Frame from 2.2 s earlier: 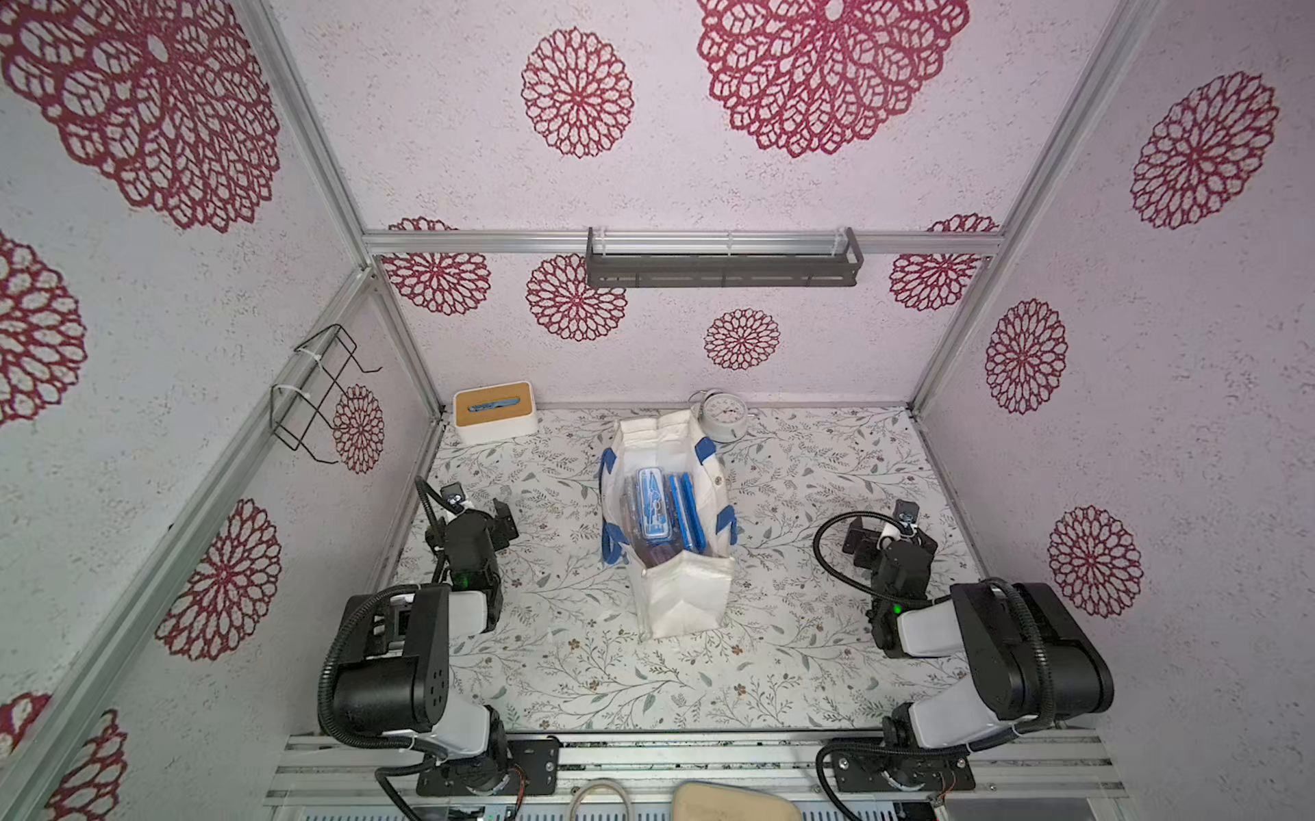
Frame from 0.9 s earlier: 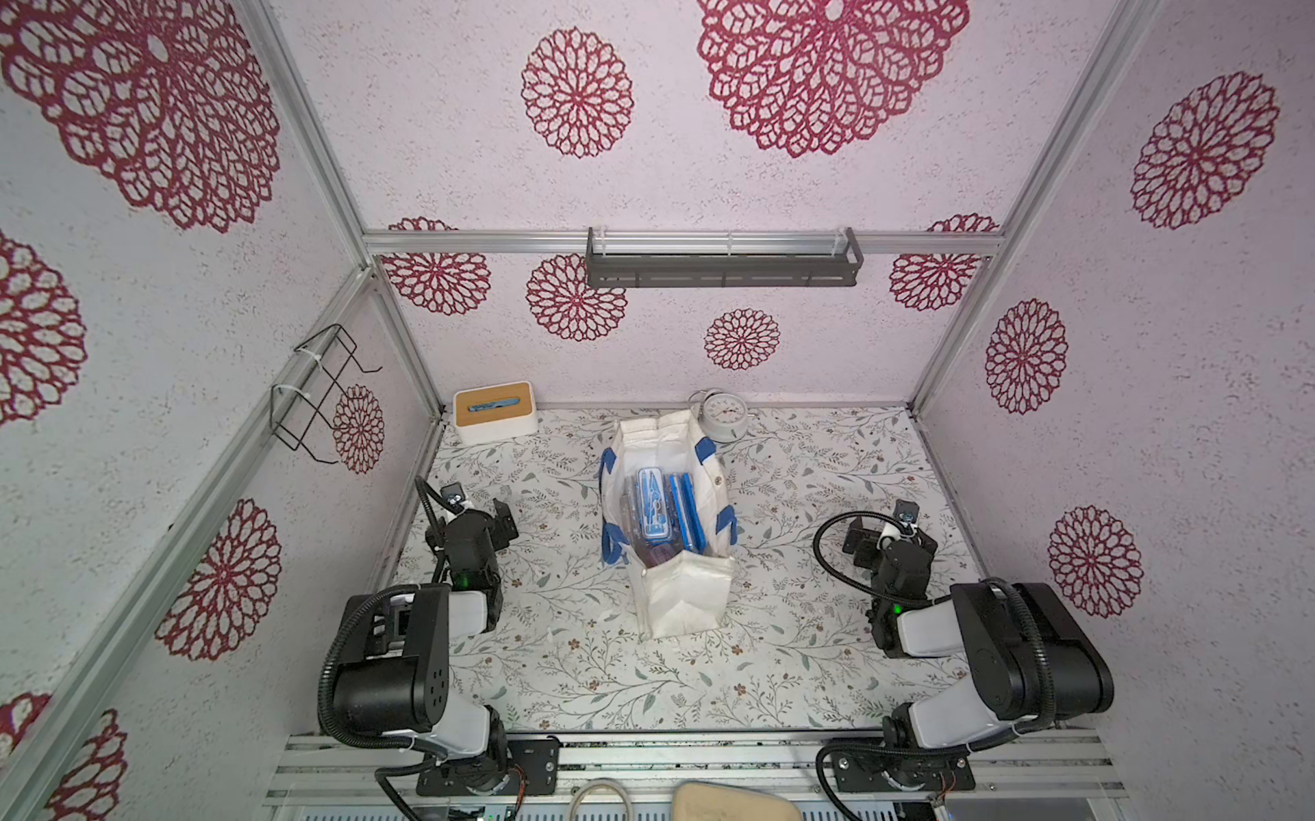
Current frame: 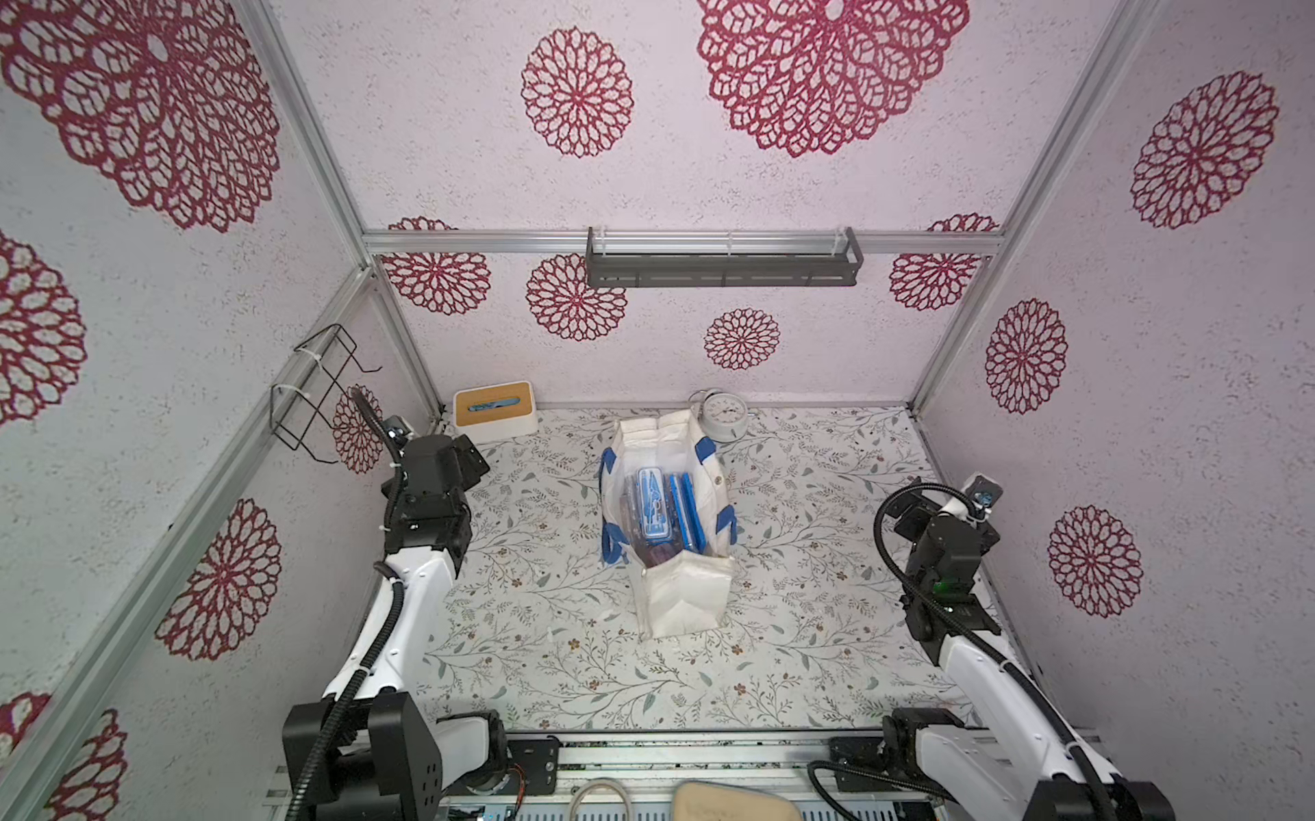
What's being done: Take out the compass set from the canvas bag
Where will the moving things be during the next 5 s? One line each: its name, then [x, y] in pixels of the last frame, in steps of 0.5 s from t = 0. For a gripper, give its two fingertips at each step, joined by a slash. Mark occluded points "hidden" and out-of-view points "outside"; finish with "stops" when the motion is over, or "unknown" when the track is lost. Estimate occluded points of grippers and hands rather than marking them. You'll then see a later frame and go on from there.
white canvas bag with blue handles: [670, 521] [670, 521] [670, 521] [670, 521] [672, 521] [678, 520] [683, 519] [655, 519] [639, 518] [632, 520] [635, 530]
blue compass set case: [692, 515] [692, 515] [692, 515] [692, 515] [693, 514] [694, 512] [694, 509] [670, 512] hidden hidden [653, 534]
blue and clear stationery case: [678, 513] [678, 513] [678, 513] [678, 513] [679, 512] [680, 511] [682, 509] [661, 509] hidden hidden [645, 526]
robot's left gripper: [406, 478]/[456, 446] [428, 488]/[455, 441] [500, 460]/[501, 459] [548, 479]/[575, 444] [585, 509]/[622, 479] [593, 504]/[625, 480] [617, 472]/[619, 471] [614, 445]/[616, 444] [602, 447]/[604, 446] [618, 429]/[619, 428] [625, 448]/[627, 447]
robot's right gripper: [917, 483]/[970, 513] [925, 468]/[963, 501] [874, 472]/[874, 472] [811, 445]/[834, 468] [747, 426]/[794, 447] [783, 451]/[823, 468] [724, 459]/[746, 468] [666, 471]/[688, 479] [621, 534]/[636, 538] [599, 539]/[621, 544] [658, 501]/[681, 520]

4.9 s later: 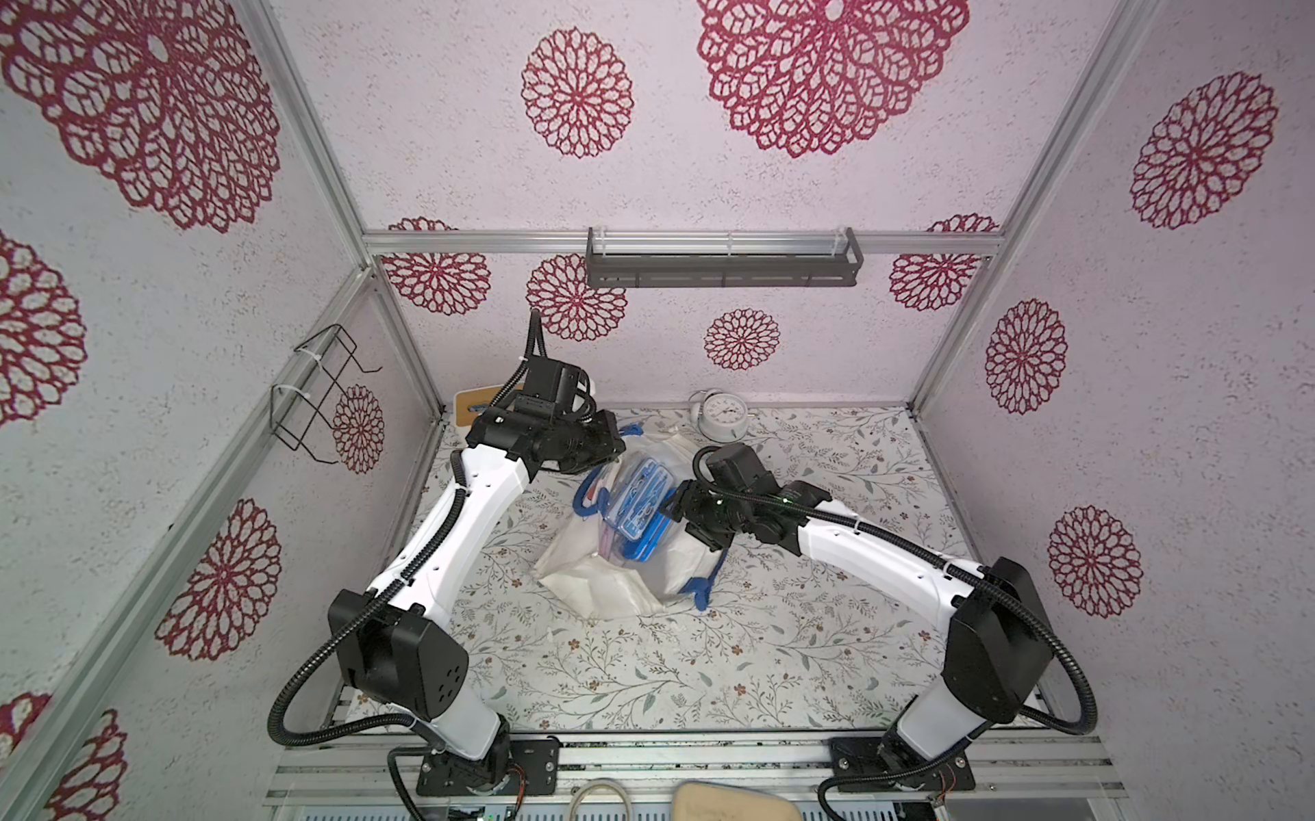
white canvas bag with blue handles: [635, 530] [635, 534] [643, 537] [647, 534] [641, 525] [641, 523] [636, 515] [623, 505] [614, 500] stops
blue compass set case: [653, 534] [653, 536] [664, 529] [666, 526] [656, 514] [662, 511] [658, 509] [641, 511] [636, 503] stops
clear case with blue contents: [639, 499] [639, 503] [648, 506] [648, 504] [637, 494] [637, 491] [638, 485] [633, 478] [624, 473] stops
blue and clear stationery case: [645, 525] [645, 527] [657, 522] [660, 520] [650, 508] [653, 505] [650, 503] [635, 501] [630, 494] stops
robot's left gripper: [623, 447]/[625, 446] [628, 449]/[630, 448] [632, 451]/[634, 450] [634, 452]/[636, 451] [613, 442]/[614, 441] [607, 434]/[609, 433] [613, 414]/[615, 413] [630, 410]/[632, 409] [621, 413]/[623, 412] [608, 410]/[610, 410] [604, 409]/[606, 408]
robot's right gripper: [658, 511]/[682, 529] [644, 496]/[668, 520] [659, 497]/[677, 517] [658, 507]/[675, 525] [646, 501]/[652, 507] [649, 465]/[655, 470] [640, 488]/[651, 497] [629, 490]/[653, 509] [642, 470]/[661, 491] [646, 470]/[664, 488] [633, 472]/[645, 481]

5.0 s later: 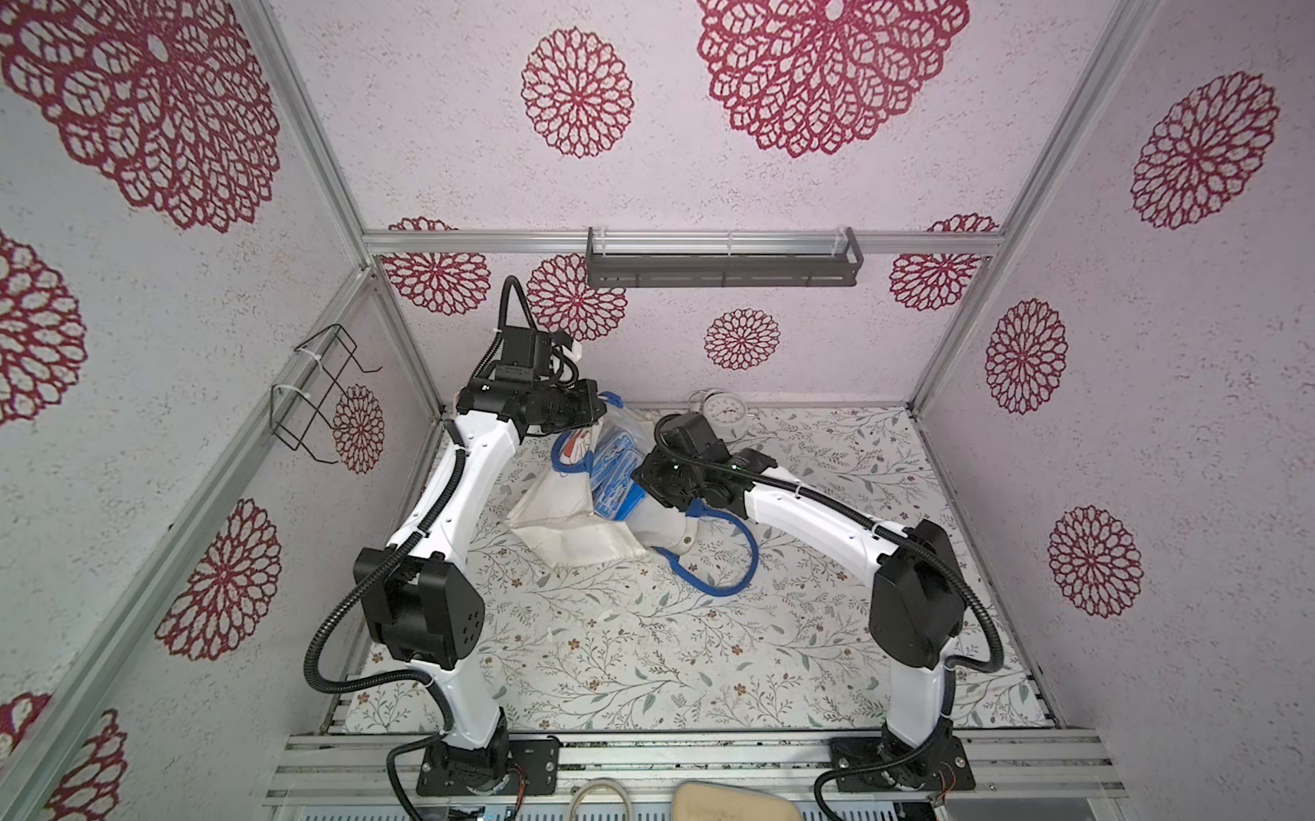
robot's right gripper: [633, 472]/[645, 481] [619, 467]/[639, 485] [611, 462]/[632, 482] [598, 476]/[612, 489] [620, 478]/[627, 484] [653, 451]/[664, 462] [631, 481]/[635, 484] [630, 493]/[641, 501] [631, 489]/[644, 502] [623, 486]/[635, 503] [610, 487]/[617, 499]

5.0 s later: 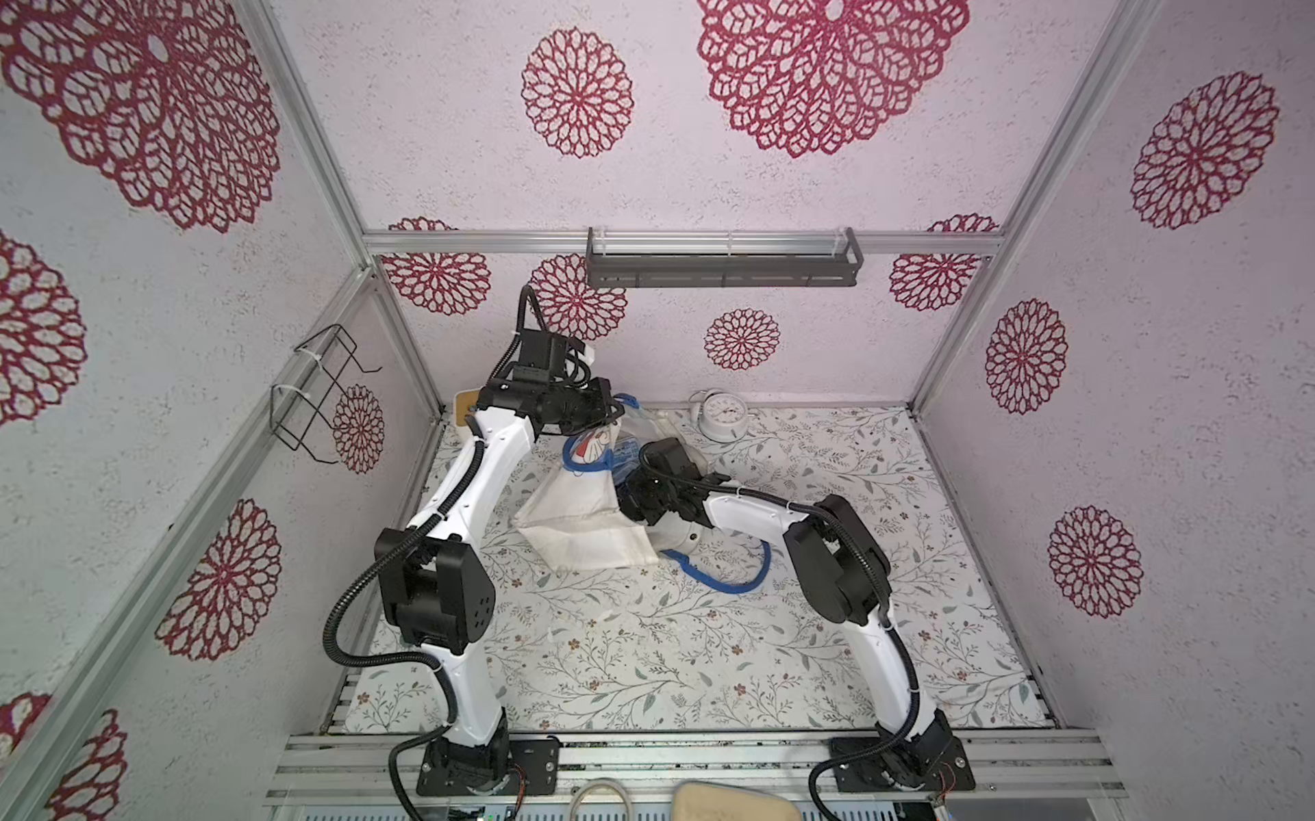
robot's left gripper: [622, 410]/[624, 409] [592, 407]/[594, 406] [587, 410]/[589, 409] [588, 410]/[589, 409] [595, 412]/[596, 411] [590, 412]/[591, 411] [578, 404]/[580, 403] [586, 409]/[588, 409] [593, 413]/[595, 413] [599, 419]/[601, 418] [601, 424]/[603, 423]
robot's right gripper: [610, 487]/[617, 499] [615, 485]/[617, 487] [629, 452]/[631, 455] [632, 477]/[645, 491] [634, 484]/[649, 500] [624, 468]/[634, 475] [584, 528]/[591, 531] [600, 522]/[616, 534] [632, 504]/[650, 521] [631, 495]/[646, 514] [629, 492]/[635, 501]

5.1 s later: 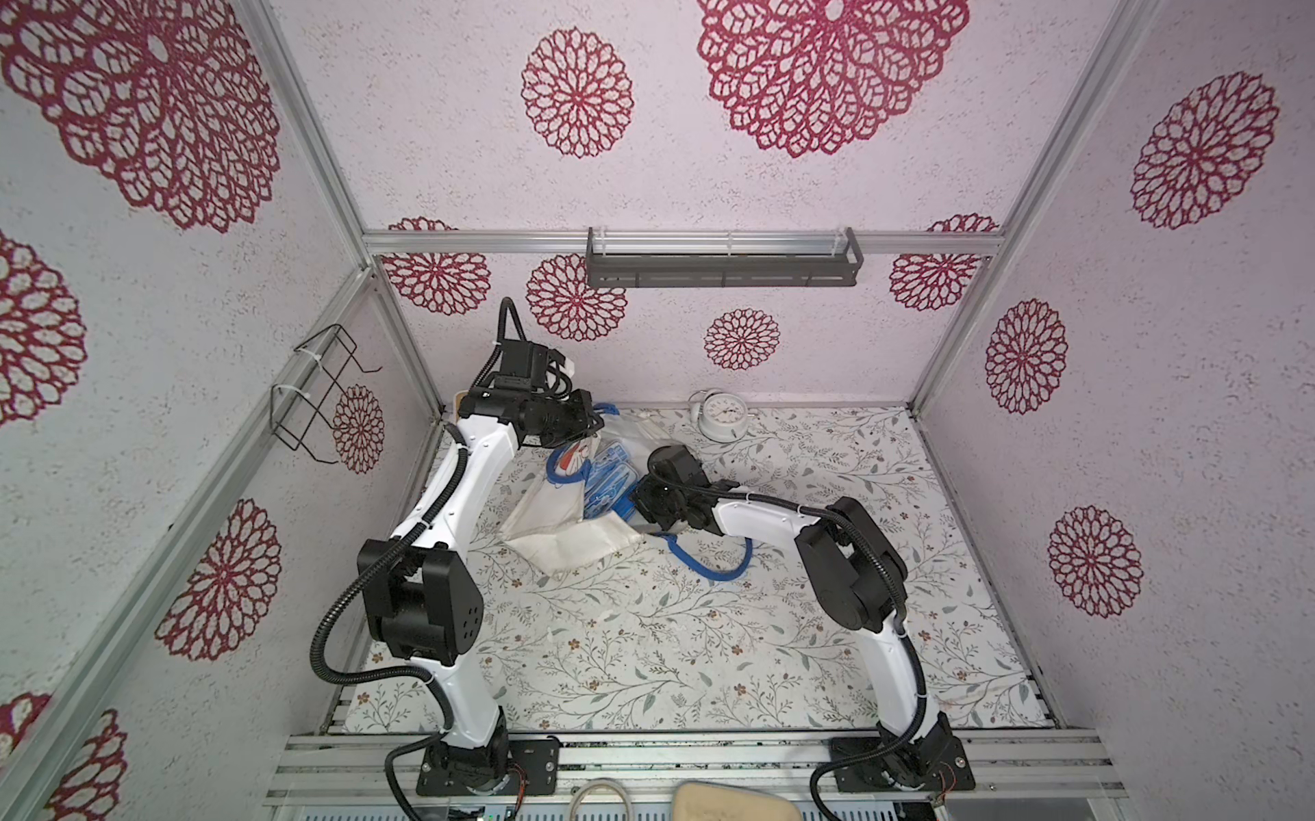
blue compass set case: [631, 503] [633, 497] [689, 487] [746, 478] [789, 472] [779, 482] stops
robot's left gripper: [601, 424]/[603, 423] [597, 421]/[598, 420] [595, 420]/[597, 419] [592, 417]/[593, 416] [592, 416]/[593, 416] [593, 417]/[595, 416] [592, 417]/[593, 416] [589, 419]/[593, 417] [528, 458]/[580, 438] [485, 447]/[538, 417] [515, 469]/[566, 439]
robot's right gripper: [630, 492]/[634, 498] [634, 479]/[639, 484] [661, 450]/[667, 454] [787, 416]/[792, 421] [800, 449]/[804, 455] [790, 457]/[809, 480] [681, 511]/[699, 527] [676, 516]/[679, 519] [673, 515]/[674, 516] stops

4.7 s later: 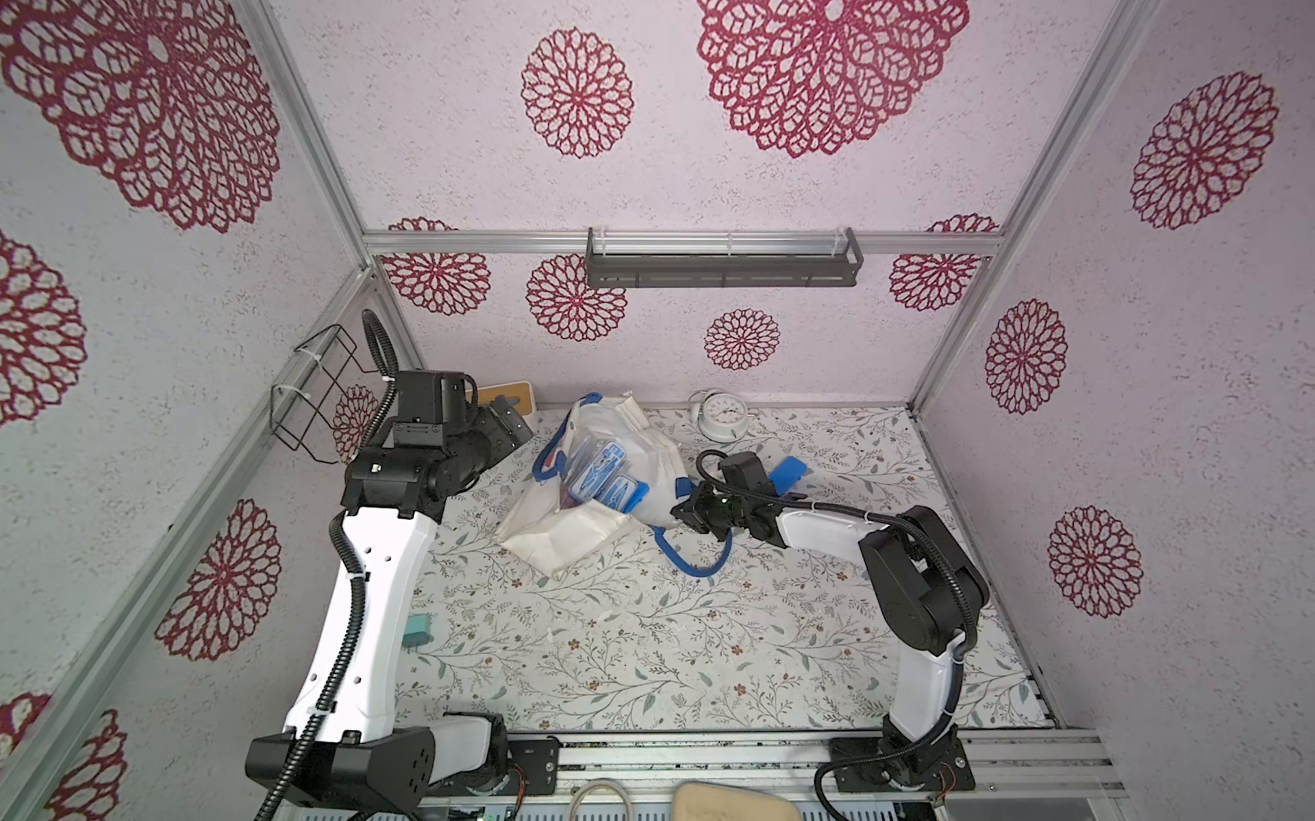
robot's left gripper: [472, 457]/[520, 419] [529, 482]/[583, 460] [559, 464]/[564, 463] [564, 448]/[569, 447] [570, 443]/[574, 442] [592, 458]/[596, 457] [597, 466]/[601, 465] [599, 466]/[603, 465] [603, 469]/[607, 468] [605, 470]/[609, 468] [595, 469]/[598, 467]
robot's right gripper: [671, 512]/[672, 513] [670, 511]/[671, 512] [668, 510]/[672, 513] [668, 453]/[682, 460] [594, 535]/[604, 536] [608, 535]/[626, 540] [631, 489]/[646, 502] [629, 496]/[645, 517] [619, 498]/[636, 524] [608, 493]/[617, 507] [621, 480]/[628, 488]

